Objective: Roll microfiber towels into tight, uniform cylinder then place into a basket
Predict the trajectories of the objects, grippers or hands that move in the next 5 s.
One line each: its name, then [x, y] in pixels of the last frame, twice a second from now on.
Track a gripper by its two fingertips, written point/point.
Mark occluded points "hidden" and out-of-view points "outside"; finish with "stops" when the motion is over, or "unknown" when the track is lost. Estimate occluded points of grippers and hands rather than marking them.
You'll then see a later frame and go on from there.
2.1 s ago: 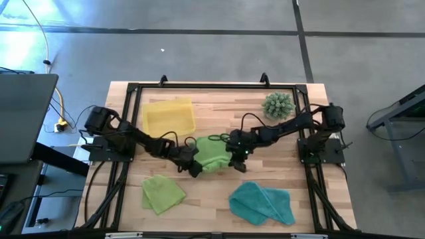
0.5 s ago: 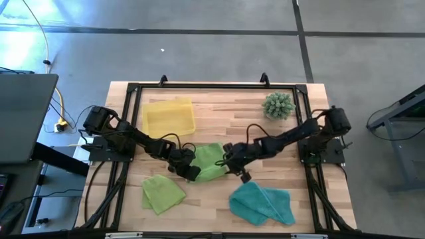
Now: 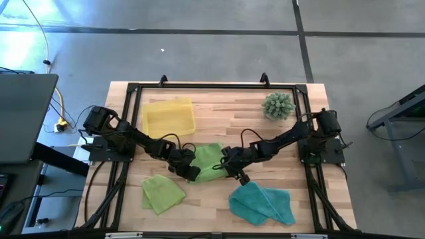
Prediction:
robot's left gripper: [192, 180]/[193, 180] [193, 179]/[194, 180] [192, 180]/[193, 183] [184, 167]/[185, 172] [191, 170]/[190, 178] [190, 169]/[189, 178] [190, 167]/[189, 177] [190, 170]/[189, 180] [191, 168]/[191, 175] [189, 181]/[189, 181] [189, 177]/[189, 177]

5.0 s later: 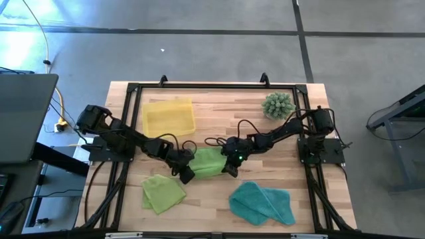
robot's left gripper: [189, 177]/[189, 177] [189, 178]/[189, 178] [189, 178]/[189, 179] [189, 178]/[189, 179] [189, 178]/[189, 179] [189, 178]/[190, 179] [190, 178]/[190, 179] [190, 179]/[191, 179] [193, 180]/[193, 180] [193, 177]/[193, 179] [184, 170]/[184, 174]
robot's right gripper: [224, 172]/[224, 172] [228, 172]/[227, 169] [228, 180]/[225, 175] [224, 176]/[222, 171] [223, 169]/[222, 164] [227, 172]/[225, 166] [221, 181]/[219, 172] [220, 174]/[218, 165] [220, 170]/[220, 168] [221, 171]/[221, 171] [221, 173]/[221, 172]

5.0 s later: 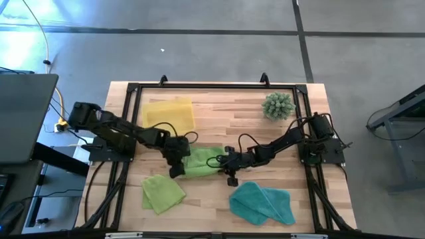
light green microfiber towel: [205, 161] [203, 164] [203, 164] [205, 163] [205, 165] [204, 172] [204, 177] [207, 175] [208, 175] [207, 174] [205, 170]
robot's left gripper: [184, 170]/[184, 174] [188, 172]/[186, 179] [190, 174]/[189, 180] [193, 167]/[192, 173] [191, 179]/[191, 179] [189, 192]/[189, 192] [188, 186]/[189, 186] [189, 183]/[189, 183] [190, 183]/[190, 183] [190, 182]/[191, 183] [192, 179]/[193, 182]
robot's right gripper: [221, 173]/[221, 172] [222, 176]/[222, 175] [221, 176]/[222, 175] [221, 175]/[221, 175] [221, 176]/[221, 175] [221, 181]/[221, 180] [222, 184]/[222, 183] [226, 180]/[225, 175] [224, 184]/[222, 178] [223, 182]/[221, 175] [225, 177]/[225, 176]

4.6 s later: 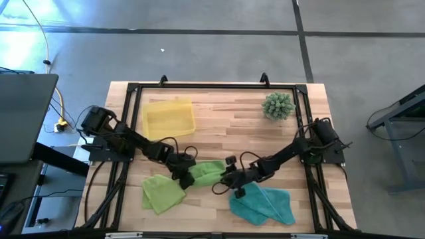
robot's left gripper: [191, 183]/[191, 183] [192, 175]/[193, 178] [185, 173]/[185, 177] [189, 185]/[187, 191] [195, 187]/[191, 196] [194, 187]/[194, 191] [193, 190]/[193, 191] stops
robot's right gripper: [223, 181]/[221, 175] [225, 176]/[225, 176] [226, 184]/[226, 184] [227, 186]/[227, 186] [227, 185]/[227, 185] [227, 185]/[226, 183] [227, 180]/[226, 176] [234, 176]/[233, 172] [225, 184]/[224, 180] [224, 181]/[223, 174] [222, 182]/[220, 174]

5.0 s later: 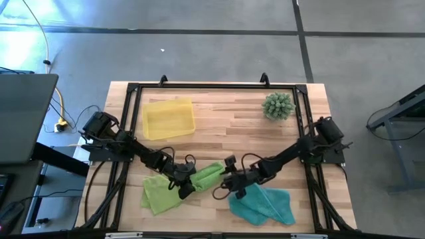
robot's left gripper: [192, 191]/[192, 192] [192, 191]/[192, 192] [193, 190]/[193, 191] [185, 186]/[185, 191] [194, 188]/[192, 194] stops
robot's right gripper: [222, 182]/[220, 174] [224, 180]/[221, 172] [224, 178]/[224, 174] [226, 181]/[226, 181] [226, 178]/[226, 178] [226, 178]/[226, 178] [228, 179]/[227, 176] [230, 178]/[228, 172] [227, 185]/[225, 179] [224, 179]/[223, 173] [223, 179]/[221, 170]

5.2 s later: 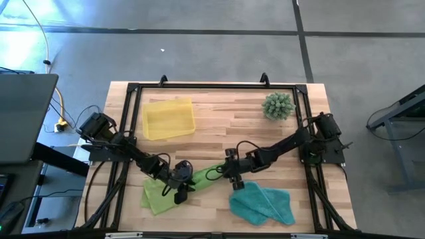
robot's left gripper: [193, 186]/[194, 191] [192, 184]/[192, 190] [197, 182]/[196, 188] [199, 175]/[199, 181] [198, 175]/[198, 181] [198, 175]/[198, 181] [198, 176]/[198, 181] [201, 178]/[201, 185] [206, 170]/[206, 180] [204, 166]/[206, 175] [205, 170]/[205, 170]
robot's right gripper: [223, 176]/[222, 168] [224, 175]/[223, 170] [224, 174]/[224, 174] [223, 173]/[223, 173] [223, 174]/[222, 169] [216, 178]/[214, 172] [214, 180]/[211, 171] [214, 179]/[212, 170] [213, 180]/[211, 171] [213, 180]/[211, 171] [221, 174]/[219, 165]

